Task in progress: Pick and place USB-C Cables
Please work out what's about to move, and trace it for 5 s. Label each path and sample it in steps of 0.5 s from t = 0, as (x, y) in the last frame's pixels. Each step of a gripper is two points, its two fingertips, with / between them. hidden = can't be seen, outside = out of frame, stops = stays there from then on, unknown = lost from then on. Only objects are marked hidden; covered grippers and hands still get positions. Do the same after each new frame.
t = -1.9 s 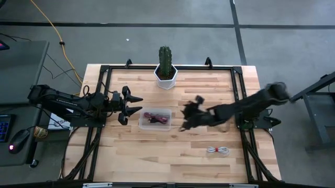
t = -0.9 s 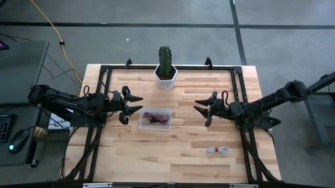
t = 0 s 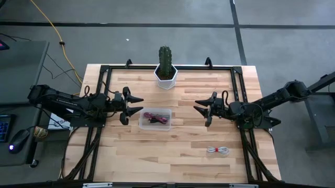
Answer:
robot's right gripper: (193, 106)/(195, 102) (193, 106)/(195, 102) (193, 106)/(195, 102) (194, 118)/(193, 113) (201, 141)/(201, 136) (215, 149)/(216, 144) (216, 153)/(217, 148) (215, 154)/(216, 149) stops

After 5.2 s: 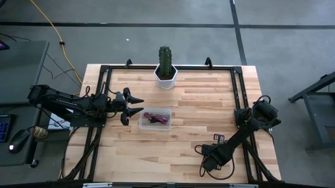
white coiled cable with red tie: hidden hidden (210, 136) (205, 122) (205, 109) (207, 105) (206, 106) (197, 108) (179, 113) (164, 118) (163, 120)
robot's right gripper: (215, 152)/(216, 151) (212, 145)/(212, 144) (211, 138)/(211, 137) (198, 123)/(198, 122) (202, 108)/(203, 107) (206, 104)/(206, 103) (206, 106)/(206, 105) (199, 107)/(199, 106) (177, 113)/(177, 112) (161, 119)/(161, 118) (159, 120)/(159, 120)

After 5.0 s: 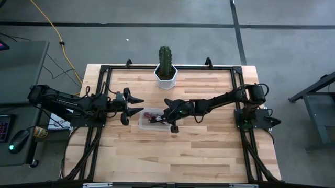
robot's right gripper: (159, 120)/(159, 120) (161, 121)/(161, 119) (162, 122)/(162, 120) (162, 122)/(162, 120) (162, 121)/(162, 119) (162, 121)/(162, 119) (162, 123)/(162, 116) (162, 123)/(162, 115) (162, 123)/(162, 115) (162, 116)/(162, 107) (174, 107)/(174, 97)

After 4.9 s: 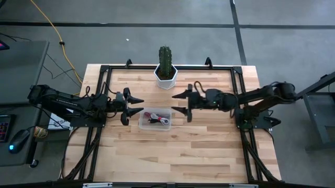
robot's left gripper: (144, 102)/(143, 108) (144, 101)/(143, 108) (143, 103)/(143, 110) (131, 95)/(131, 95) (130, 96)/(130, 96) (133, 105)/(133, 105) (133, 104)/(133, 104) (130, 105)/(130, 105) (129, 104)/(129, 104) (132, 106)/(132, 106) (132, 107)/(132, 107)

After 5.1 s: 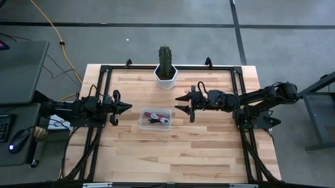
robot's right gripper: (175, 106)/(175, 99) (180, 103)/(180, 102) (196, 97)/(196, 97) (207, 97)/(207, 97) (218, 98)/(218, 98) (215, 100)/(215, 100) (212, 103)/(212, 103) (210, 108)/(210, 108) stops

